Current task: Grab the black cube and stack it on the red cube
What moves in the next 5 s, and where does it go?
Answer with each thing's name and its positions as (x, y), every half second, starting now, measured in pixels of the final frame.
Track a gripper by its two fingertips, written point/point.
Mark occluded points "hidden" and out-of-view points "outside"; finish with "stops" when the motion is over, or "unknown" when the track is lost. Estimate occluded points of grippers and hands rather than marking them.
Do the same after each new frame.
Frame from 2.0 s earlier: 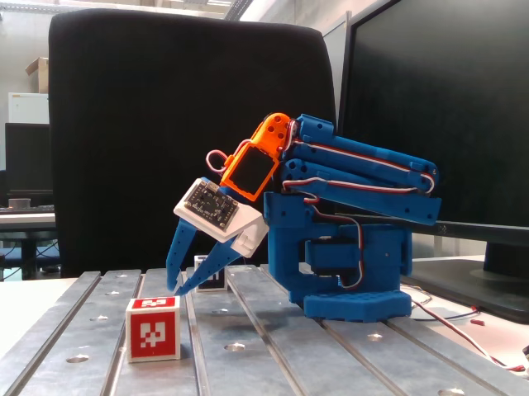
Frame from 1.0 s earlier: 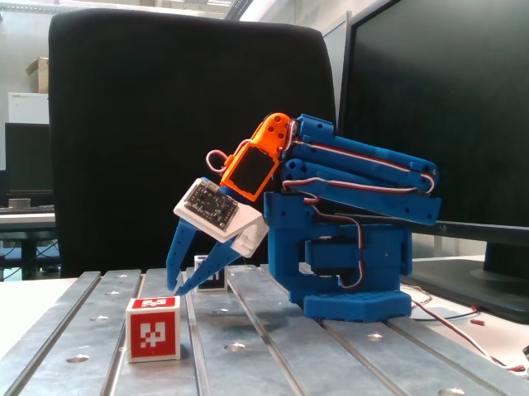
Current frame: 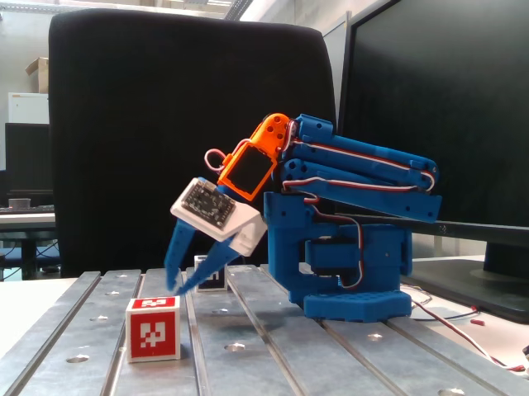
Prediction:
gripper: (156, 284)/(156, 284) (143, 272)/(143, 272) (141, 243)/(141, 243) (142, 230)/(142, 230) (168, 229)/(168, 229) (198, 244)/(198, 244) (210, 245)/(207, 242) (212, 247)/(205, 241) (211, 262)/(201, 255) (207, 276)/(199, 268) (206, 286)/(198, 276)

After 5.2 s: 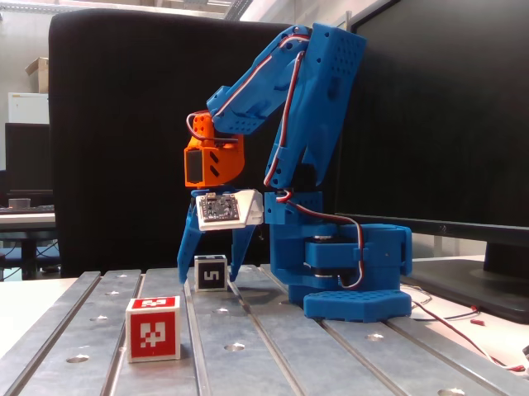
black cube with white markings: (211, 273) (216, 273) (210, 267) (181, 237) (147, 220) (151, 223) (169, 230) (163, 246) (150, 258) (151, 268) (151, 269)
gripper: (206, 286)/(198, 276) (207, 287)/(201, 280) (206, 283)/(200, 277) (182, 253)/(179, 248) (153, 241)/(156, 236) (153, 247)/(163, 242) (162, 252)/(173, 246) (154, 268)/(169, 258) (141, 282)/(156, 273) (145, 293)/(159, 282) (140, 294)/(156, 283)

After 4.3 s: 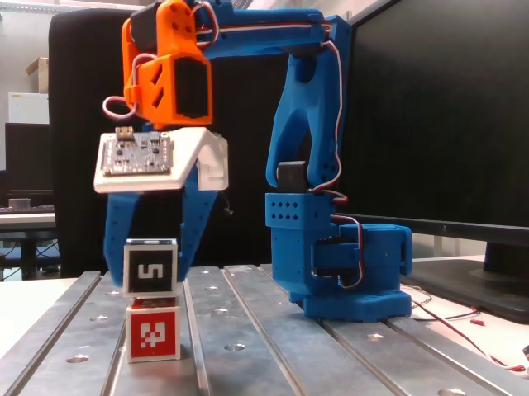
gripper: (144, 292)/(159, 281) (140, 293)/(155, 283) (140, 294)/(157, 284) (137, 295)/(155, 284) (138, 300)/(157, 290) (139, 304)/(158, 293) (139, 304)/(158, 293) (141, 304)/(167, 288) (152, 291)/(175, 274) (143, 241)/(169, 233) (136, 210)/(158, 208)

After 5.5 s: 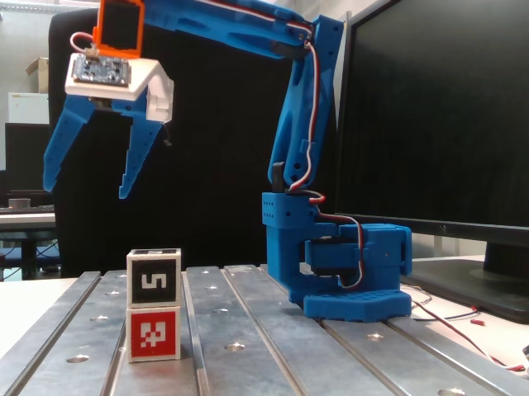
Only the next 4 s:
gripper: (108, 206)/(117, 204) (115, 227)/(119, 224) (125, 239)/(126, 238) (133, 238)/(133, 238) (138, 234)/(138, 234) (148, 264)/(148, 264) (155, 281)/(155, 281) (159, 285)/(159, 285) (165, 288)/(165, 288)

